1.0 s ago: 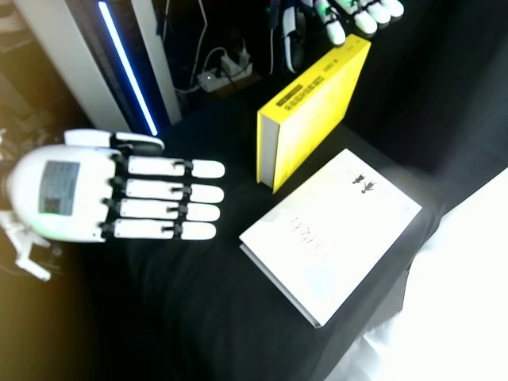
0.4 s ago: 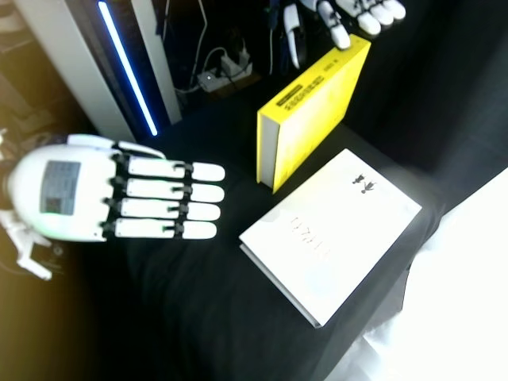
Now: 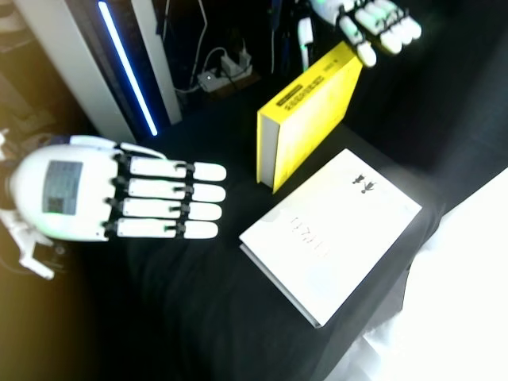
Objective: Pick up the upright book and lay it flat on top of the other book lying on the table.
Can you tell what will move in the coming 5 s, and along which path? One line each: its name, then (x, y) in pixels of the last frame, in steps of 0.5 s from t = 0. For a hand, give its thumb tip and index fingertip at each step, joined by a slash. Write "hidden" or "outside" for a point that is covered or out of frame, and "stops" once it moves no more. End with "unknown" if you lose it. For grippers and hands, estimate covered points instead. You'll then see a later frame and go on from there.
yellow book: (308, 113) (306, 117) (303, 103) (316, 90) (308, 125) (288, 138) (280, 126) (283, 124) (289, 136) (304, 171) (313, 197)
left robot hand: (165, 157)/(225, 172) (165, 159)/(225, 172) (165, 164)/(224, 180) (170, 155)/(228, 164) (198, 123)/(262, 77) (226, 121)/(279, 80) (235, 128)/(268, 121) (233, 129)/(265, 125) (232, 119)/(265, 116) (261, 129)/(297, 124) (293, 155)/(329, 151)
right robot hand: (306, 71)/(371, 64) (313, 67)/(349, 81) (306, 48)/(338, 62) (317, 26)/(357, 39) (311, 54)/(350, 75) (298, 60)/(329, 87) (292, 47)/(315, 53) (297, 41)/(329, 10) (291, 52)/(343, 24) (279, 63)/(333, 49) (278, 63)/(333, 49)

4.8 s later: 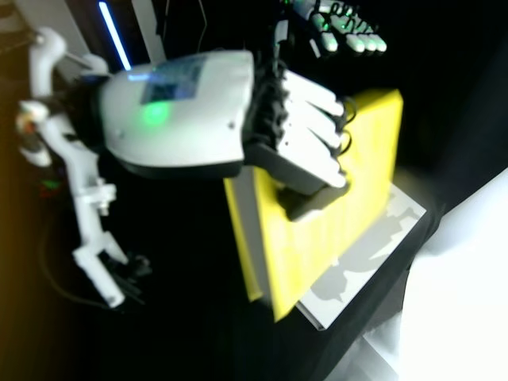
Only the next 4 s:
yellow book: (310, 194) (319, 201) (328, 207) (333, 212) (325, 206) (326, 207) (330, 215) stops
left robot hand: (291, 148)/(326, 143) (298, 167)/(333, 164) (305, 187)/(340, 186) (306, 201)/(342, 202) (287, 194)/(323, 194) (280, 189)/(326, 191) (268, 171)/(330, 188) (216, 115)/(293, 141) (161, 90)/(235, 103)
right robot hand: (277, 62)/(332, 50) (280, 66)/(334, 48) (283, 69)/(336, 46) (285, 71)/(338, 43) (288, 65)/(343, 38) (290, 63)/(346, 36) (293, 63)/(350, 36) (297, 65)/(353, 38) (300, 59)/(360, 25)

